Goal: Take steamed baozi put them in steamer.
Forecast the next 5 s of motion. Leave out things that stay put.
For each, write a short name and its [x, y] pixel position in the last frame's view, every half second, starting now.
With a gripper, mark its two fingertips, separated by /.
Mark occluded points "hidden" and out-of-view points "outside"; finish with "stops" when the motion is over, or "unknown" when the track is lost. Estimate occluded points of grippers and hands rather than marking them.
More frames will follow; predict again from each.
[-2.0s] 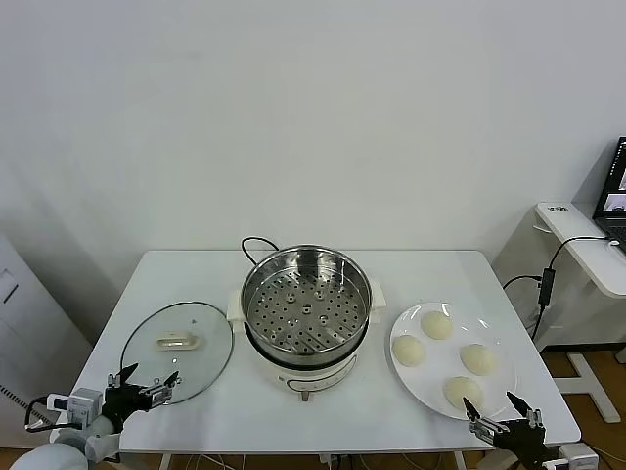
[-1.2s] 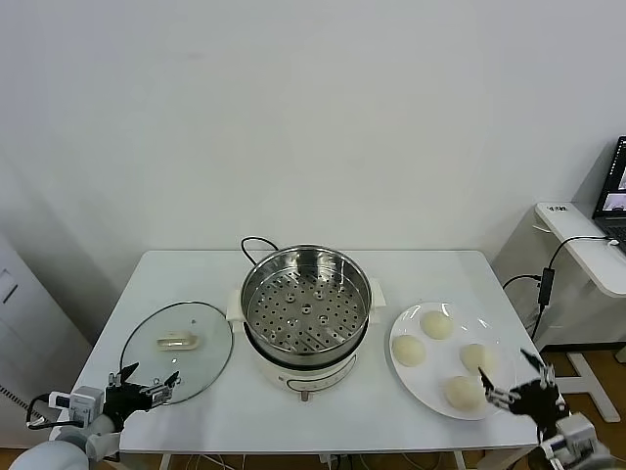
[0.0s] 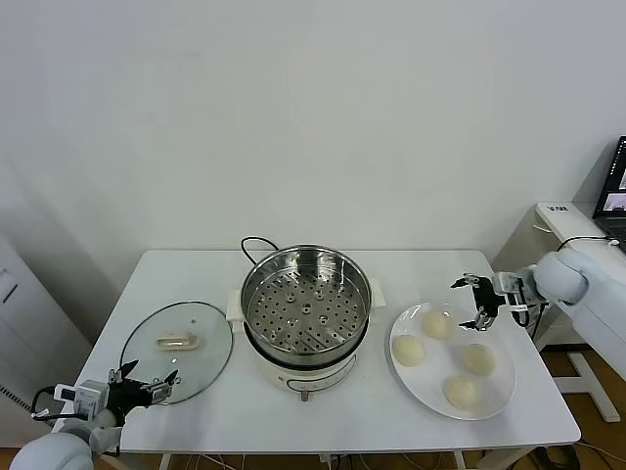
white baozi: [436, 325] [436, 325] [436, 325] [411, 291] [386, 257] [361, 223] [341, 245] [320, 267] [308, 280] stops
robot's right gripper: [453, 296]/[461, 331] [437, 301]/[449, 333] [434, 312]/[444, 338] [435, 310]/[442, 325] [417, 245]/[426, 260] [340, 221]/[355, 233] [309, 251]/[326, 257] [304, 275]/[321, 278] [298, 281]/[324, 285] [319, 245]/[354, 257] [379, 246]/[410, 272]

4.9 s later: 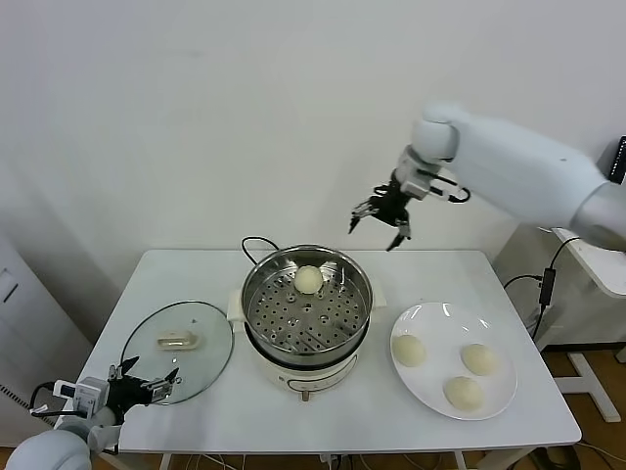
white baozi: [409, 351] [409, 351] [409, 351] [409, 351] [409, 351] [412, 326] [417, 295] [354, 270] [306, 275] [284, 294] [275, 307]
robot's right gripper: [367, 240]/[400, 262] [409, 280]/[430, 313] [413, 313]/[429, 347] [410, 335]/[423, 368] [409, 344]/[417, 368] [416, 337]/[421, 353] [408, 280]/[414, 297] [346, 252]/[349, 271] [303, 274]/[303, 292] [288, 294]/[287, 312] [285, 287]/[283, 320]

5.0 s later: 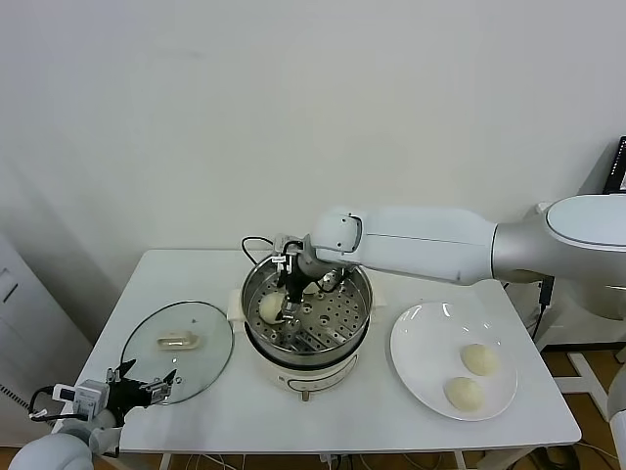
white baozi: [464, 394] [464, 394] [464, 394] [464, 394] [464, 394] [464, 394] [465, 384] [439, 322] [376, 264] [318, 295] [307, 327]
robot's right gripper: [285, 287]/[283, 320] [351, 253]/[354, 288] [434, 294]/[449, 330] [455, 336]/[475, 372] [459, 366]/[480, 402] [461, 381]/[477, 410] [464, 384]/[475, 403] [442, 301]/[452, 319] [363, 248]/[377, 264] [306, 296]/[326, 304] [298, 332]/[319, 333]

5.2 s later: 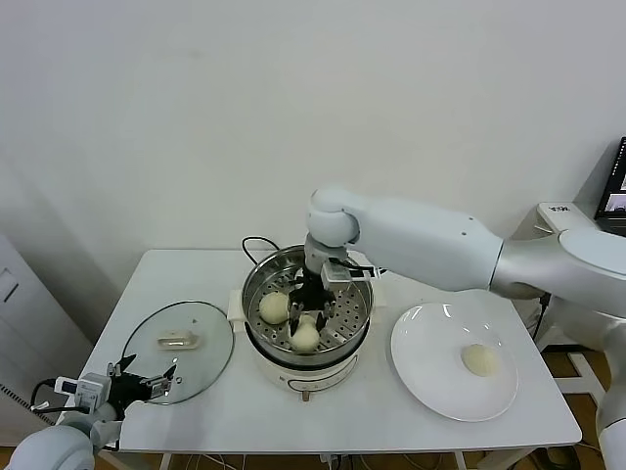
white baozi: [479, 359] [479, 359] [479, 359] [479, 359] [479, 359] [479, 359] [479, 359] [462, 315] [403, 268] [358, 269] [341, 292]
robot's right gripper: [296, 339]/[319, 338] [290, 314]/[330, 316] [368, 248]/[400, 271] [461, 286]/[484, 318] [481, 327]/[500, 361] [477, 340]/[493, 374] [477, 354]/[486, 373] [465, 313]/[472, 330] [397, 252]/[400, 269] [353, 266]/[354, 283] [345, 291]/[346, 308]

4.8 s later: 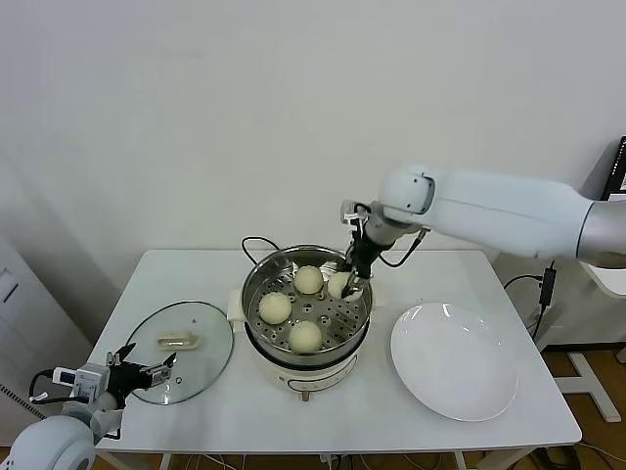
white baozi: [342, 285] [339, 302] stops
glass lid with white handle: [177, 352] [177, 352] [177, 352] [177, 352] [177, 352] [177, 352] [177, 352] [177, 352] [177, 352] [175, 351] [155, 328]
robot's left gripper: [134, 347]/[172, 355] [134, 347]/[172, 355] [129, 342]/[168, 348] [130, 331]/[168, 339] [119, 322]/[155, 340] [136, 325]/[159, 352] [156, 323]/[167, 348] [165, 323]/[171, 346] [167, 317]/[173, 339] [173, 322]/[176, 331] [157, 309]/[157, 310]
robot's right gripper: [347, 282]/[347, 299] [345, 291]/[345, 317] [338, 258]/[333, 291] [380, 209]/[359, 235] [441, 229]/[407, 239] [482, 272]/[445, 274] [492, 291]/[454, 290] [493, 296]/[455, 296] [491, 301]/[453, 301] [492, 300]/[454, 300] [499, 294]/[461, 293]

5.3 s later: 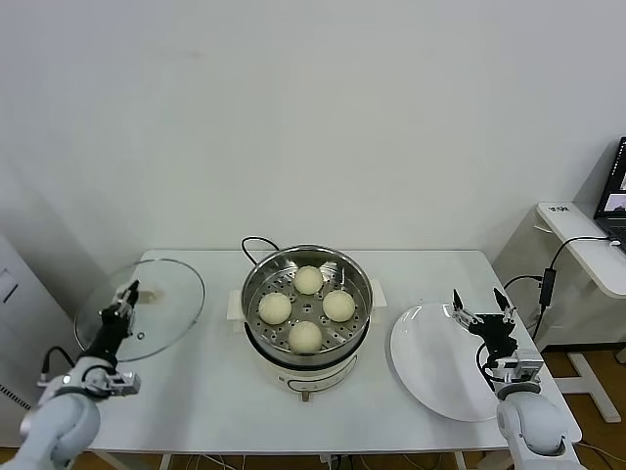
glass lid with white handle: [140, 309] [180, 298] [220, 287] [261, 280] [294, 289] [305, 296] stops
robot's left gripper: [136, 285]/[137, 286] [153, 250]/[154, 252] [203, 250]/[203, 252] [257, 248]/[257, 250] [294, 256]/[294, 257] [305, 262]/[305, 264] [306, 269]/[306, 271] [297, 267]/[300, 281] [278, 248]/[304, 283] [172, 236]/[213, 248] [135, 284]/[174, 288]
robot's right gripper: [499, 292]/[461, 291] [496, 290]/[459, 290] [497, 291]/[459, 291] [498, 294]/[460, 294] [497, 296]/[460, 296] [499, 297]/[461, 296] [500, 298]/[462, 298] [500, 299]/[462, 298] [496, 297]/[458, 296] [497, 297]/[459, 297] [492, 308]/[455, 308]

